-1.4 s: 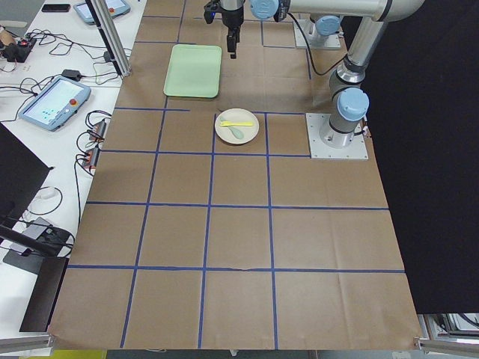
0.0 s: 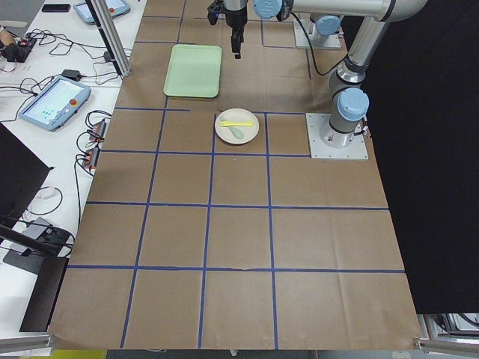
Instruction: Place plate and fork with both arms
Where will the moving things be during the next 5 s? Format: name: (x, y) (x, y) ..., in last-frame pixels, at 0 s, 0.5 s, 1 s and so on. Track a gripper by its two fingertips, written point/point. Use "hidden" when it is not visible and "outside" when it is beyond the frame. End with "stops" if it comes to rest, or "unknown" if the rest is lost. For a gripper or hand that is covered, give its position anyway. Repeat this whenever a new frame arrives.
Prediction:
white round plate: (237, 126) (237, 126) (237, 126) (237, 126) (237, 126) (237, 126) (237, 126) (237, 126) (234, 123) (231, 118) (224, 108)
yellow plastic fork: (237, 123) (237, 123) (237, 123) (237, 123) (237, 123) (237, 123) (237, 123) (237, 123) (234, 120) (230, 115) (223, 106)
robot's left gripper: (238, 60)/(240, 45) (238, 66)/(240, 51) (232, 87)/(238, 71) (233, 121)/(238, 104) (235, 141)/(237, 123) (235, 145)/(236, 129) (232, 149)/(234, 134) (233, 147)/(233, 139) (233, 143)/(233, 142) (230, 138)/(230, 138) (226, 128)/(226, 128)

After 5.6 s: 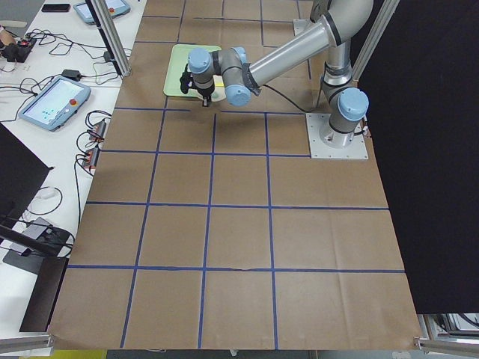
white round plate: (210, 85) (197, 75) (192, 71) stops
yellow plastic fork: (209, 84) hidden hidden hidden hidden hidden (192, 70) stops
robot's left gripper: (211, 105)/(211, 104) (195, 91)/(195, 90) (184, 83)/(184, 82) (183, 83)/(184, 82) (189, 84)/(189, 84) (189, 85)/(190, 84) (190, 80)/(191, 67) (209, 56)/(211, 41) (232, 41)/(234, 26) (242, 57)/(247, 42) (249, 63)/(252, 47)
robot's right gripper: outside outside outside outside outside outside outside outside outside outside (194, 17)/(195, 6)

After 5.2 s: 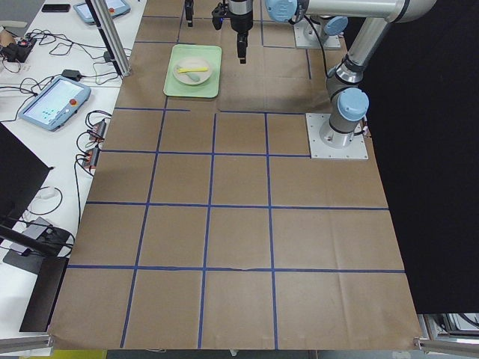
robot's left gripper: (245, 64)/(246, 48) (233, 64)/(234, 48) stops
robot's right gripper: (190, 25)/(191, 14) (187, 42)/(188, 31) (186, 57)/(188, 46) (190, 65)/(190, 56) (191, 66)/(191, 60) (191, 67)/(191, 61) (193, 71)/(193, 65) (193, 72)/(193, 66) (193, 70)/(193, 68) stops

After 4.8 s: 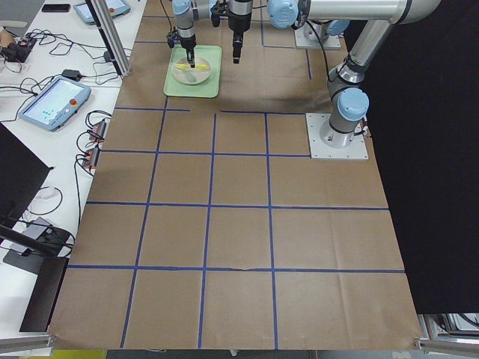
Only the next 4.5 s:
yellow plastic fork: (191, 67) (191, 59) (191, 51) (191, 46) (193, 48) stops
robot's right gripper: (192, 68)/(192, 67) (191, 63)/(191, 62) (192, 53)/(192, 52) (192, 46)/(192, 45) (195, 50)/(195, 49) (195, 51)/(195, 50) (195, 53)/(196, 51) (193, 51)/(195, 41) (197, 31)/(198, 20) (213, 4)/outside

